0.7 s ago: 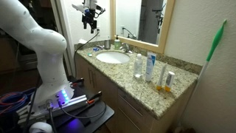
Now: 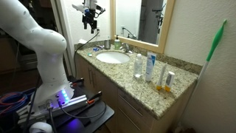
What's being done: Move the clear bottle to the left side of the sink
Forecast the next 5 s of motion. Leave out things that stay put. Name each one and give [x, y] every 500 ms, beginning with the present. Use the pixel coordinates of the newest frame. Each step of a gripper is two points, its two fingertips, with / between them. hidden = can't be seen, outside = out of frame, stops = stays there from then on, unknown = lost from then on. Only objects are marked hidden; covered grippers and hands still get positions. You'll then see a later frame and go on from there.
gripper: [93, 33]/[86, 29] [103, 34]/[100, 31] [105, 29]/[104, 26] [116, 36]/[119, 32] [119, 40]/[124, 36] [130, 53]/[138, 49] [130, 54]/[138, 49] [132, 58]/[141, 54] [132, 62]/[140, 58] [135, 62]/[142, 58] [138, 60]/[142, 58]

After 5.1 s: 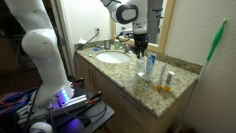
clear plastic bottle: [140, 65] [139, 52] [124, 34] [114, 33] [103, 31] [95, 31] [91, 34] [87, 36] [86, 41] [86, 44] [86, 46]
gripper: [139, 59]/[142, 57] [138, 45]/[141, 43] [123, 25]/[125, 24] [117, 20]/[119, 19] [97, 22]/[98, 22] [94, 25]/[94, 24] [88, 27]/[88, 26] [87, 30]/[86, 29] [85, 36]/[84, 36] [85, 38]/[84, 37] [86, 40]/[85, 40]

